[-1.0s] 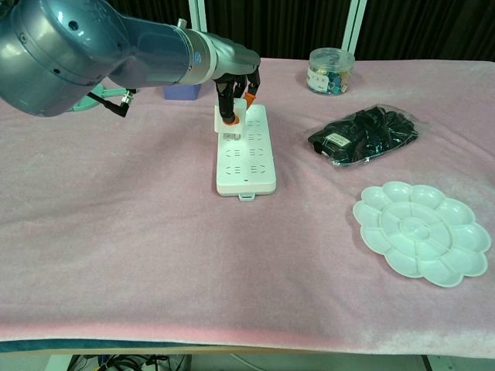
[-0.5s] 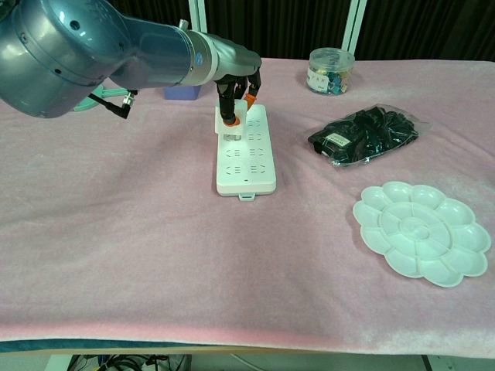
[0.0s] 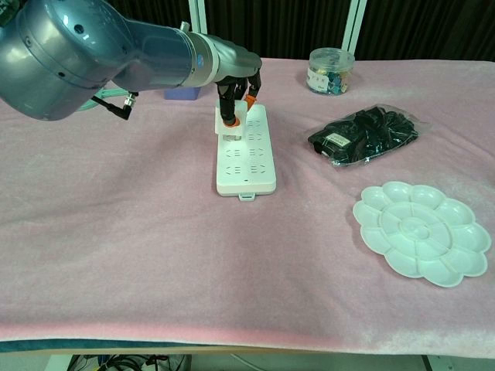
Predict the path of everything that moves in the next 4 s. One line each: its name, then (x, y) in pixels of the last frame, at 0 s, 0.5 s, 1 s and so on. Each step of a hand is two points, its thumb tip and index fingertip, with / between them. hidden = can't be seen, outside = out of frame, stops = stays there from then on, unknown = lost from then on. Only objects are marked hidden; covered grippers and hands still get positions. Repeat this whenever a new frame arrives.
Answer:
five-fingered robot hand: (232, 123)/(248, 106) (231, 127)/(247, 109) (234, 131)/(248, 115) (236, 137)/(248, 123) (235, 141)/(245, 128) (236, 143)/(245, 130) (235, 142)/(246, 129) (228, 128)/(264, 80) (145, 68)/(191, 7)

